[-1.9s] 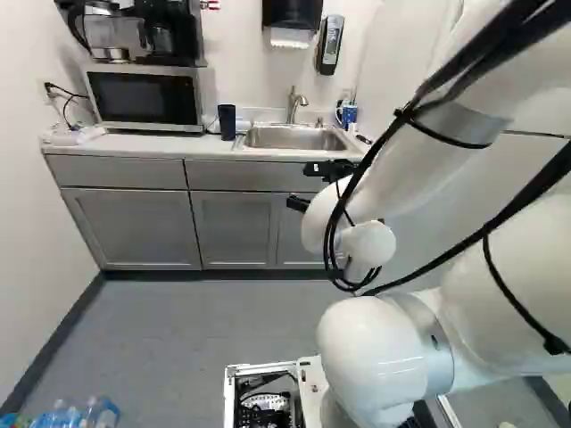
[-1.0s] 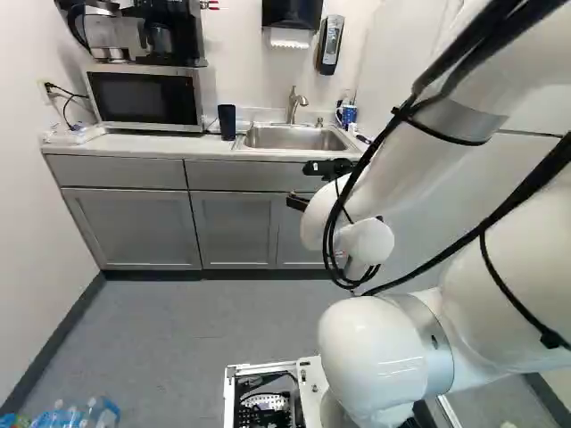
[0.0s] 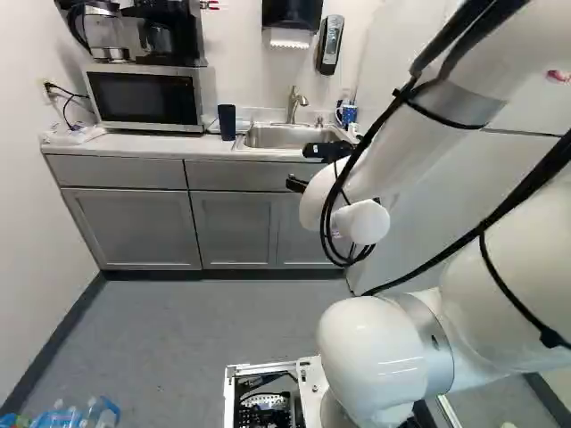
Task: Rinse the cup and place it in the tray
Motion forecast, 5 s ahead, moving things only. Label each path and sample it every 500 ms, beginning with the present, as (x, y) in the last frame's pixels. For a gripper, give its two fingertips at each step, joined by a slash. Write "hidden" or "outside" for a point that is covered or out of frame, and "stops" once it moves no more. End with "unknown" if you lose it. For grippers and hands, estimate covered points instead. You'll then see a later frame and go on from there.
black robot gripper: (291, 179)/(340, 181) (291, 167)/(341, 169) (291, 155)/(341, 157) (291, 144)/(342, 146) (290, 134)/(342, 136) (290, 126)/(342, 128) (290, 118)/(342, 120) (291, 110)/(342, 112) (291, 102)/(343, 104) (292, 93)/(343, 95) (292, 86)/(344, 88)

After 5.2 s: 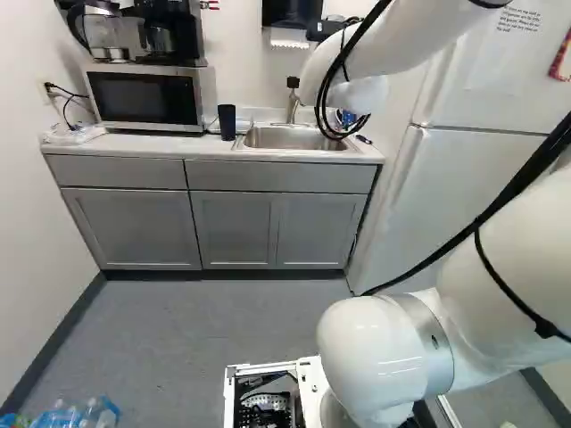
dark blue cup: (227, 122) (227, 122) (227, 122) (227, 122) (224, 123) (219, 125) (220, 127) (225, 129) (220, 132) (217, 135) (216, 136)
metal faucet handle: (293, 93) (293, 93) (293, 93) (293, 93) (292, 93) (291, 93) (297, 93) (306, 94) (309, 94) stops

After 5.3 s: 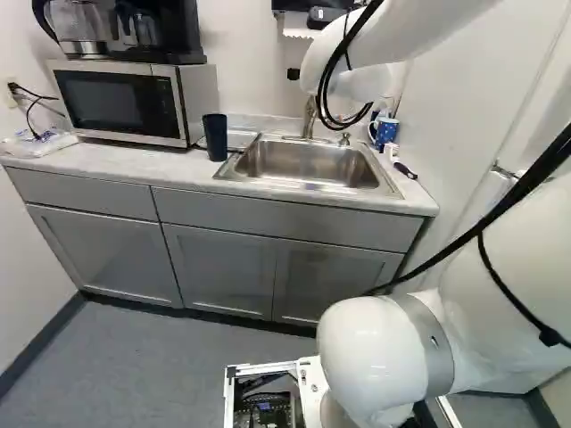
black robot gripper: (294, 77)/(345, 78) (294, 77)/(344, 78) (293, 80)/(341, 82) (290, 86)/(335, 88) (287, 91)/(329, 93) (284, 92)/(324, 94) (280, 94)/(319, 95) (279, 89)/(317, 90) stops

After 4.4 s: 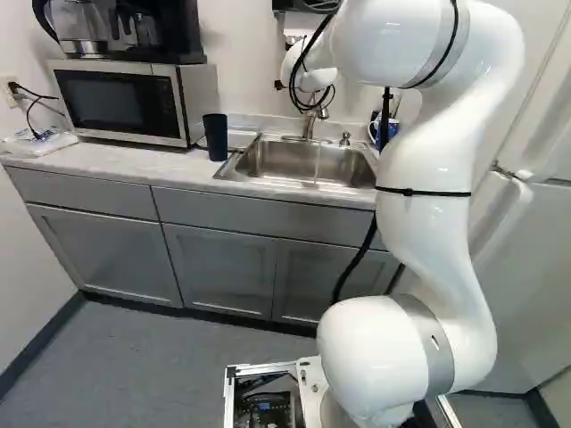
black robot gripper: (279, 87)/(318, 88) (278, 87)/(319, 88) (276, 88)/(318, 89) (277, 90)/(320, 91) (279, 94)/(325, 95) (283, 112)/(327, 114) (285, 135)/(327, 136) (286, 142)/(327, 144) (282, 144)/(323, 144) (268, 144)/(309, 144) (252, 144)/(294, 143)

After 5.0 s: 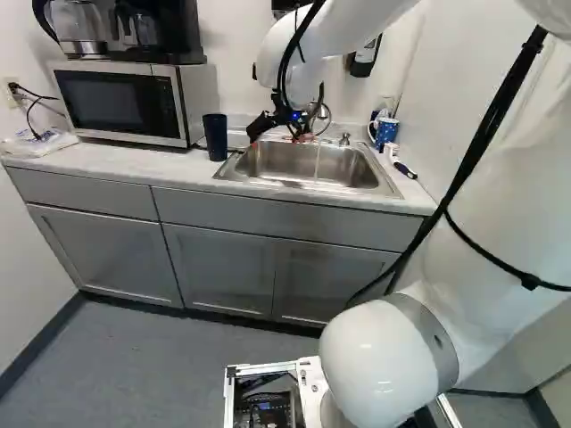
black robot gripper: (252, 144)/(294, 143) (238, 145)/(279, 142) (222, 146)/(264, 142) (208, 147)/(250, 142) (201, 146)/(244, 142) (197, 144)/(240, 139) (194, 140)/(237, 137) (192, 138)/(236, 135) stops

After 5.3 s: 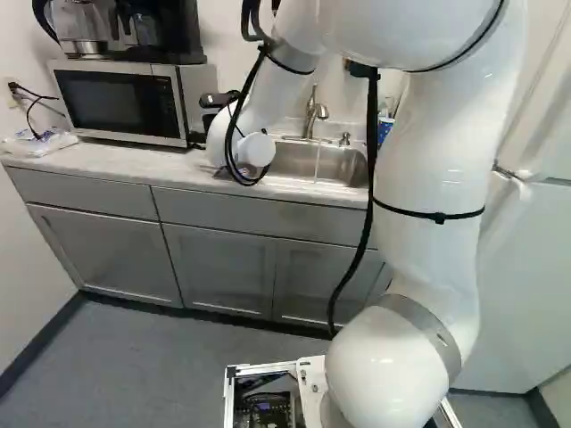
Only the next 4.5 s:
dark blue cup: (215, 137) (215, 136) (225, 131) (235, 126) (247, 123) (261, 124) (274, 127) (286, 133) (297, 139) hidden
black robot gripper: (194, 138)/(233, 136) (203, 138)/(227, 136) (212, 133)/(237, 131) (222, 127)/(247, 126) (234, 124)/(259, 123) (248, 125)/(273, 124) (261, 127)/(287, 127) (273, 133)/(298, 133) (285, 138)/(310, 139) (296, 141)/(321, 142)

